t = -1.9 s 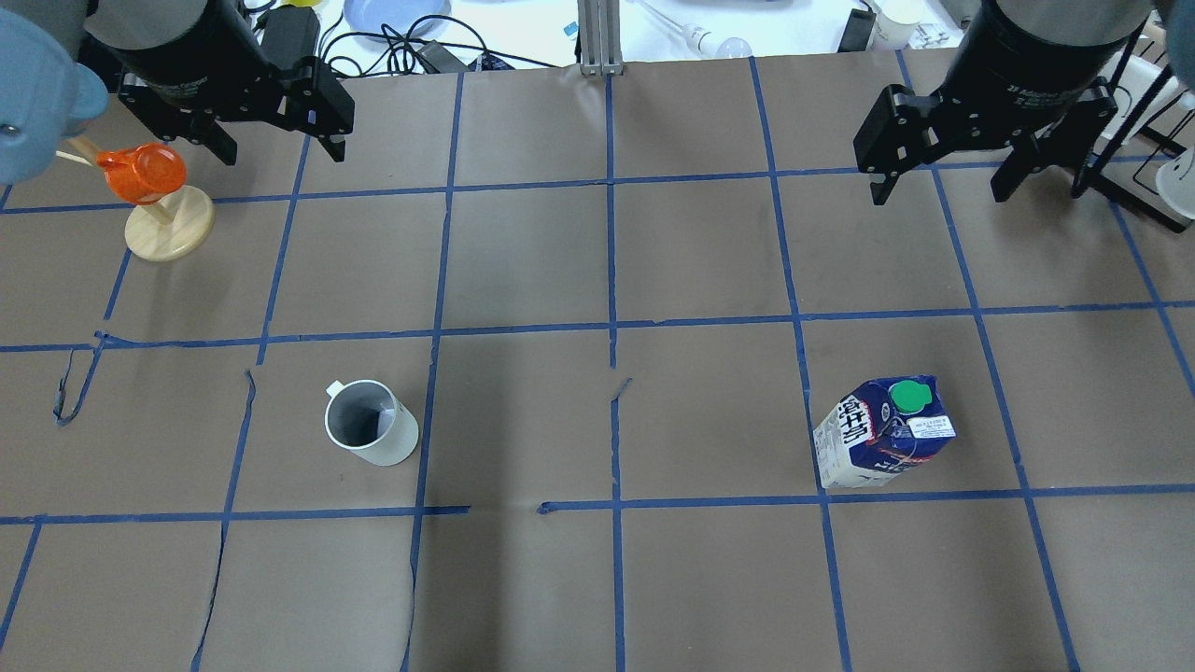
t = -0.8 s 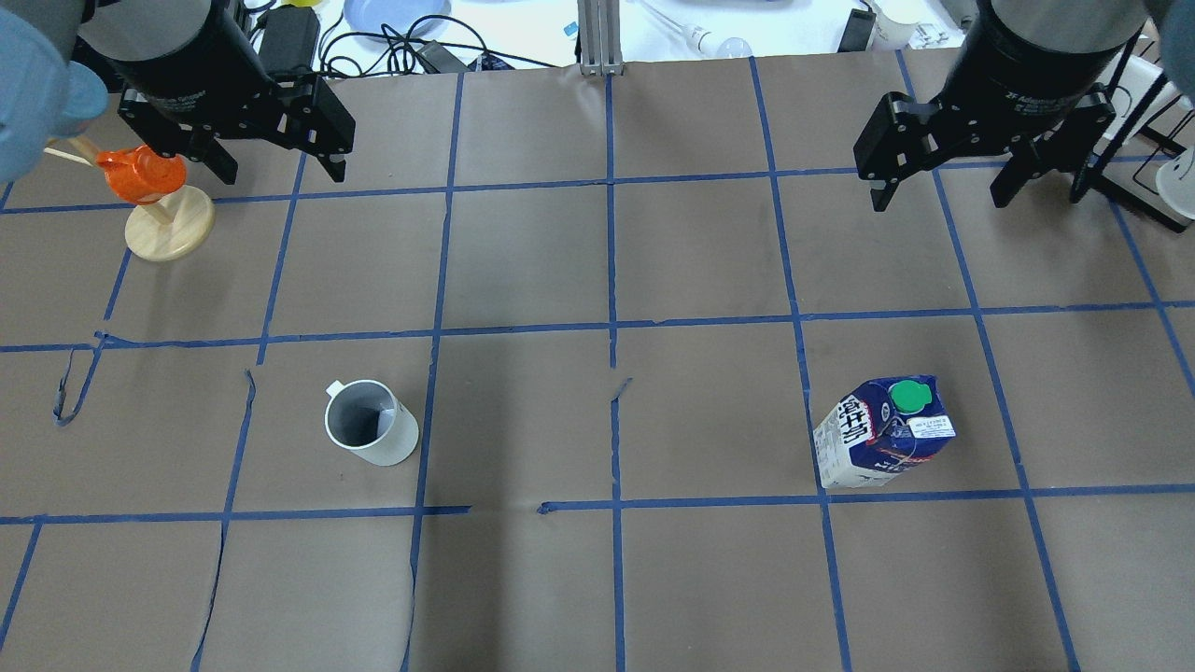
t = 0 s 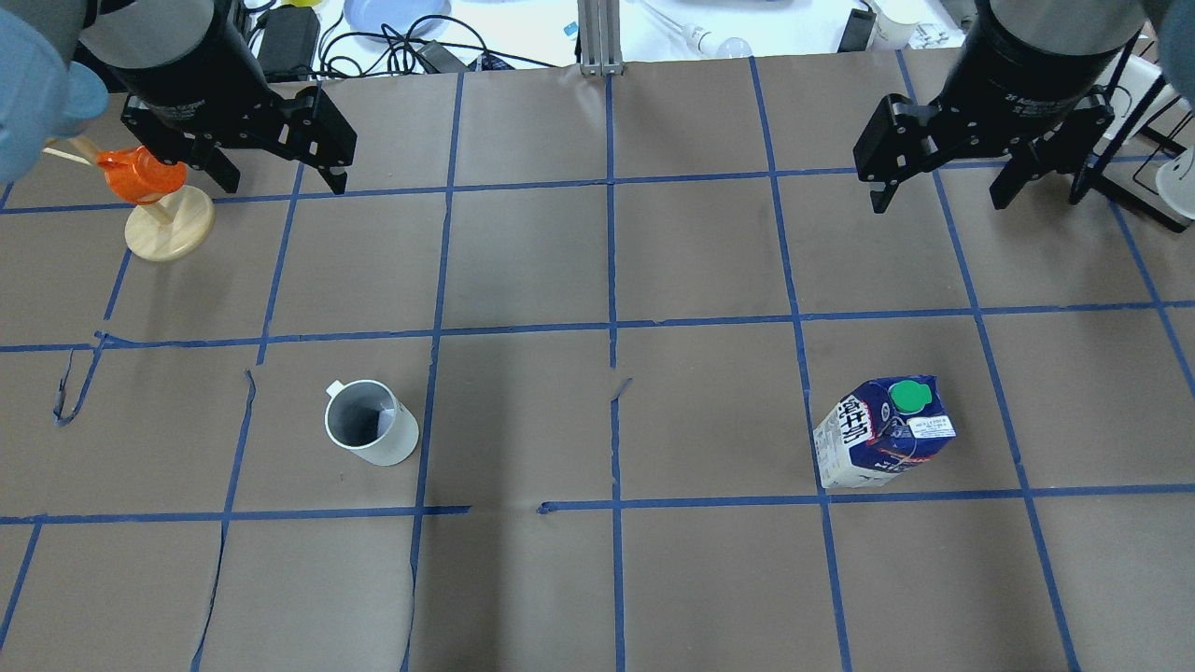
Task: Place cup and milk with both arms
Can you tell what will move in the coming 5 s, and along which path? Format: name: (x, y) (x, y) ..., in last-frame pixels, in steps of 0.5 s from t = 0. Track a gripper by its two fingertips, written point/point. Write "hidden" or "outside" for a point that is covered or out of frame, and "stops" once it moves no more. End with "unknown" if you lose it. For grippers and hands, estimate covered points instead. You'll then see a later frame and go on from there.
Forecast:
white mug: (372, 422) (372, 422) (372, 422) (372, 422) (372, 422) (381, 404) (441, 354) (517, 342) (594, 354) (601, 357) (605, 358)
robot's left gripper: (239, 186)/(338, 186) (264, 243)/(355, 250) (271, 327)/(350, 333) (287, 396)/(360, 401) (305, 410)/(361, 412) (347, 406)/(350, 406) (390, 363)/(393, 362) (505, 329)/(508, 329) (560, 355)/(563, 355) (574, 363)/(579, 362) (517, 315)/(575, 304)
robot's right gripper: (877, 206)/(985, 204) (878, 207)/(986, 204) (878, 207)/(986, 204) (879, 207)/(987, 204) (879, 207)/(987, 205) (879, 209)/(987, 207) (880, 212)/(989, 209) (879, 215)/(987, 212) (872, 254)/(975, 249) (868, 313)/(964, 301) (866, 367)/(955, 352)

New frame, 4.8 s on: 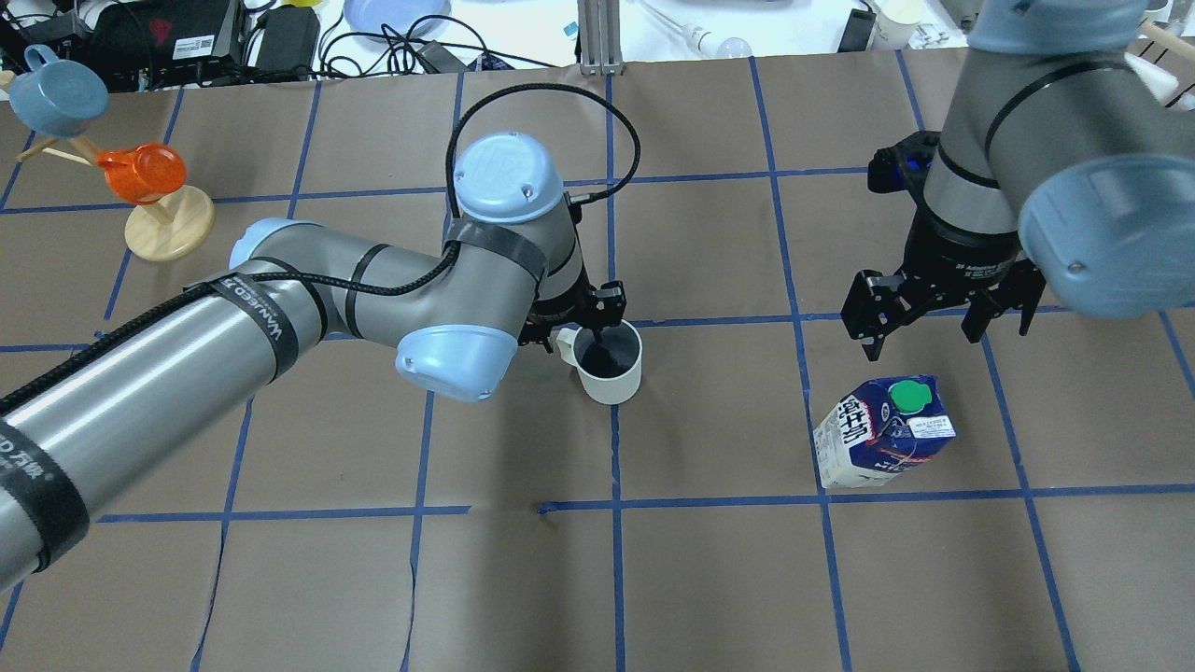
blue and white milk carton with green cap: (881, 433) (881, 433) (881, 430) (871, 379) (861, 328) (814, 313) (740, 326) (709, 334) (702, 340) (695, 347) (693, 349)
robot's left gripper: (550, 342)/(591, 333) (402, 255)/(475, 248) (281, 211)/(369, 202) (264, 197)/(352, 188) (257, 198)/(349, 189) (256, 196)/(349, 187) (252, 194)/(345, 186) stops
robot's right gripper: (869, 353)/(960, 337) (859, 402)/(943, 387) (858, 430)/(932, 415) (877, 413)/(912, 407) (876, 332)/(908, 327) (798, 288)/(828, 289) (721, 308)/(750, 309) (689, 332)/(719, 333) (674, 343)/(704, 343) (666, 332)/(728, 330) (691, 280)/(782, 275)

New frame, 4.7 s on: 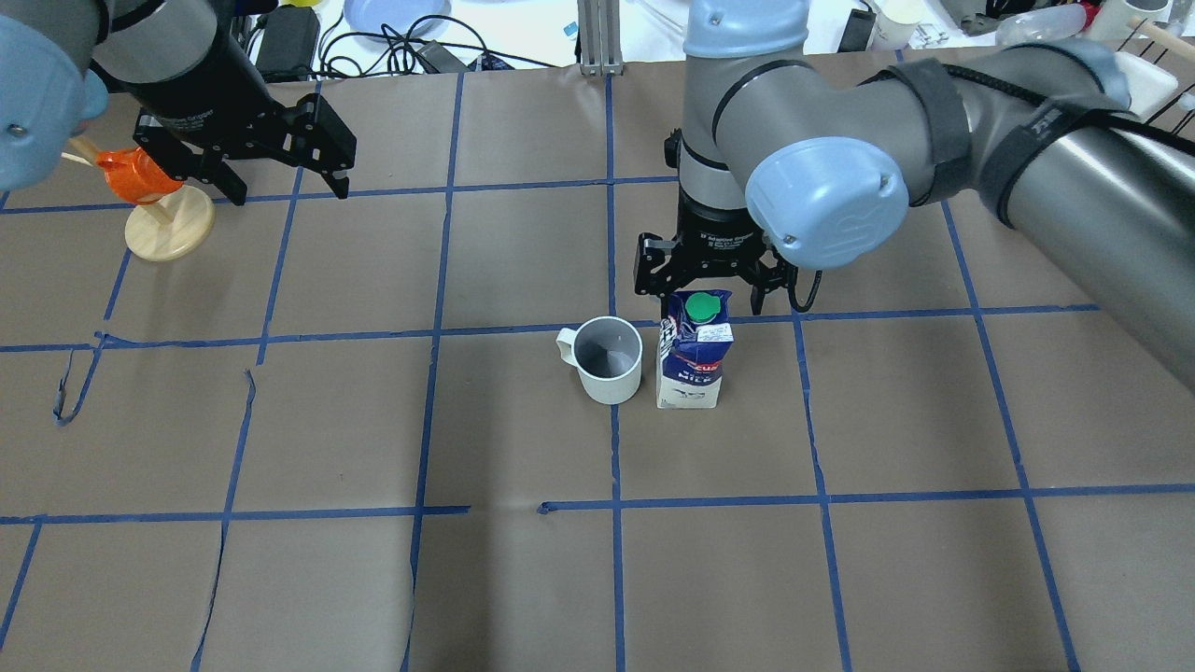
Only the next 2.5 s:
robot's right gripper: (669, 314)/(748, 312) (708, 263)/(807, 255) (754, 232)/(860, 220) (823, 181)/(930, 175) stops

